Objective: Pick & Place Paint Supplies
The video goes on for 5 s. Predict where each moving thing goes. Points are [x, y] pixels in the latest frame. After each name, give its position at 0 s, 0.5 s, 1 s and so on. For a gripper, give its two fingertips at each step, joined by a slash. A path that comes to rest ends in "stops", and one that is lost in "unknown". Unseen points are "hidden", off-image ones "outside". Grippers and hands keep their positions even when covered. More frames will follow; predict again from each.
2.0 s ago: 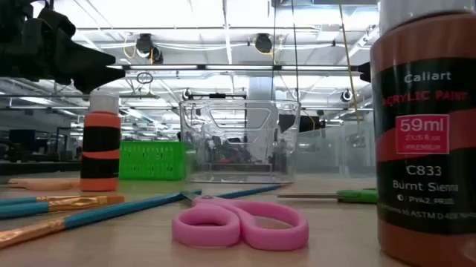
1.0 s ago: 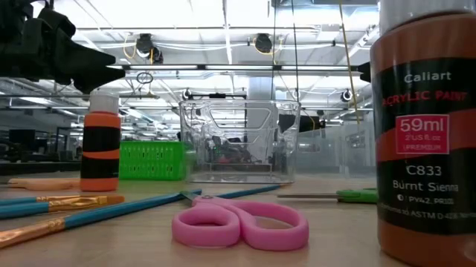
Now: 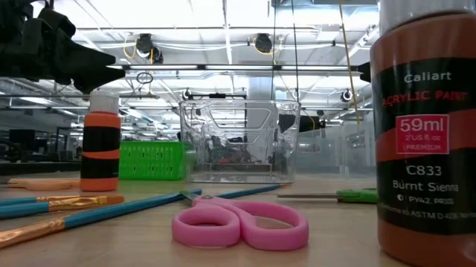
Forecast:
robot's left gripper: [126, 73]/[115, 60] [126, 73]/[115, 60] [126, 73]/[115, 60] [126, 73]/[115, 60] [126, 73]/[115, 60] [126, 70]/[115, 56] [125, 65]/[113, 35] [102, 23]/outside [98, 87]/[58, 53] [80, 167]/[54, 153] [82, 188]/[72, 182]

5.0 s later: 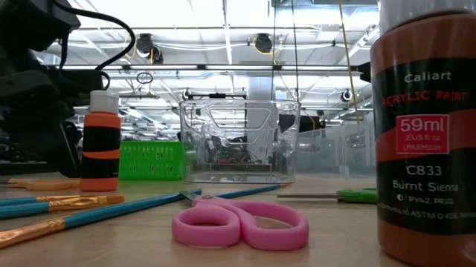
orange scissors: [51, 184] [45, 184] [46, 184] [47, 182] [50, 159] [103, 78] [149, 98] [155, 138] [152, 164] [152, 171] [152, 171]
robot's left gripper: [82, 188]/[72, 182] [72, 190]/[58, 190] [68, 191]/[63, 191] [63, 193]/[63, 193] [68, 160]/[68, 160] [122, 61]/[122, 61] [170, 89]/[170, 90] [172, 137]/[172, 138] [179, 122]/[179, 125] [146, 55]/[143, 45] [123, 56]/[119, 46]

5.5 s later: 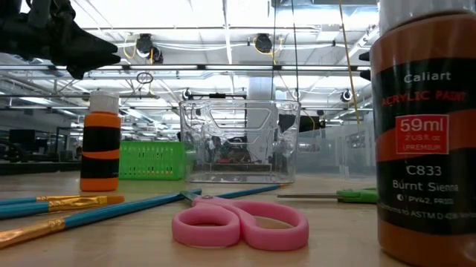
pink scissors: hidden hidden hidden hidden hidden hidden hidden hidden hidden [273, 12] [263, 22]
robot's left gripper: [122, 59]/[118, 49] [122, 59]/[118, 50] [122, 59]/[118, 50] [122, 59]/[118, 50] [122, 59]/[118, 50] [122, 59]/[118, 49] [122, 59]/[118, 49] [122, 59]/[118, 49] [122, 59]/[118, 49] [122, 58]/[118, 49] [144, 21]/[136, 3]
robot's right gripper: [365, 64]/[366, 79] outside outside/[393, 18] [474, 166]/outside [472, 199]/outside outside [447, 178]/[447, 178] [351, 51]/[351, 51] outside [259, 2]/[259, 2] [270, 14]/[270, 14]

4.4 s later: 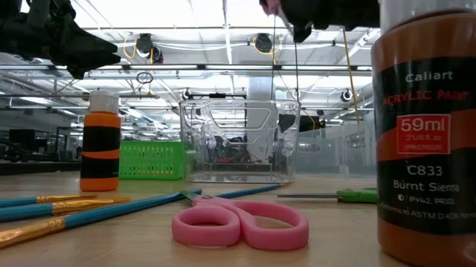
pink scissors: [275, 10] [265, 20] [269, 36] [272, 41] [270, 45] [235, 43] [173, 71] [152, 122] [155, 131] [154, 146] [153, 162]
robot's left gripper: [122, 59]/[118, 49] [135, 23]/[126, 6] [184, 23]/[180, 6] [265, 18]/[270, 4] [272, 28]/[279, 19] [257, 18]/[258, 17] [178, 62]/[178, 62] [163, 116]/[162, 116] [164, 118]/[162, 121] [169, 112]/[167, 116] [183, 38]/[183, 23]
robot's right gripper: outside [267, 13]/[267, 13] [277, 23]/[277, 23] [280, 28]/[280, 28] [280, 29]/[280, 29] [284, 34]/[285, 34] [292, 20]/[299, 22] stops

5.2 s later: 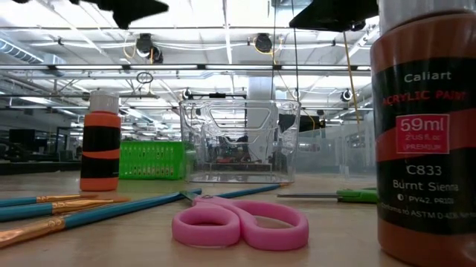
green scissors: [345, 196] [345, 196] [345, 196] [345, 196] [345, 196] [345, 196] [345, 196] [345, 180] [344, 153] [337, 124] [306, 86]
robot's left gripper: [169, 5]/outside [151, 47]/[150, 33] [160, 60]/[162, 49] [161, 65]/[163, 54] [161, 65]/[163, 54] [161, 65]/[163, 54] [161, 65]/[163, 54] [161, 65]/[163, 54] [161, 65]/[163, 54] [162, 65]/[163, 53] [185, 24]/[188, 2]
robot's right gripper: [292, 24]/[299, 25] [282, 6]/[286, 11] [258, 14]/[253, 26] [374, 118]/[356, 124] [380, 164]/[366, 165] [383, 167]/[370, 168] [389, 199]/[373, 197] [377, 201]/[369, 200] [366, 198]/[366, 198] [336, 105]/[336, 105] outside

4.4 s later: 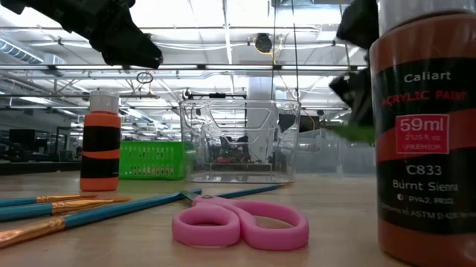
green scissors: [343, 131] [312, 94] [281, 57] [256, 29] [252, 39] [251, 42] [248, 43] [232, 50] [183, 78] [155, 110] [150, 137]
robot's left gripper: [161, 65]/[163, 54] [178, 29]/[181, 9] [206, 18]/outside [215, 5]/outside [217, 34]/[227, 15] [224, 39]/[232, 17] [228, 32]/[229, 31] [212, 20]/[213, 20] [149, 57]/[150, 57] [131, 102]/[132, 101] [129, 121]/[130, 119]
robot's right gripper: [344, 135]/[344, 135] outside [272, 10]/[272, 10] [272, 39]/[272, 39] [270, 43]/[270, 43] [270, 44]/[270, 44] [271, 46]/[271, 46] [283, 39]/[285, 38] [321, 15]/[329, 11] [347, 17]/[354, 14] [339, 11]/[346, 10]

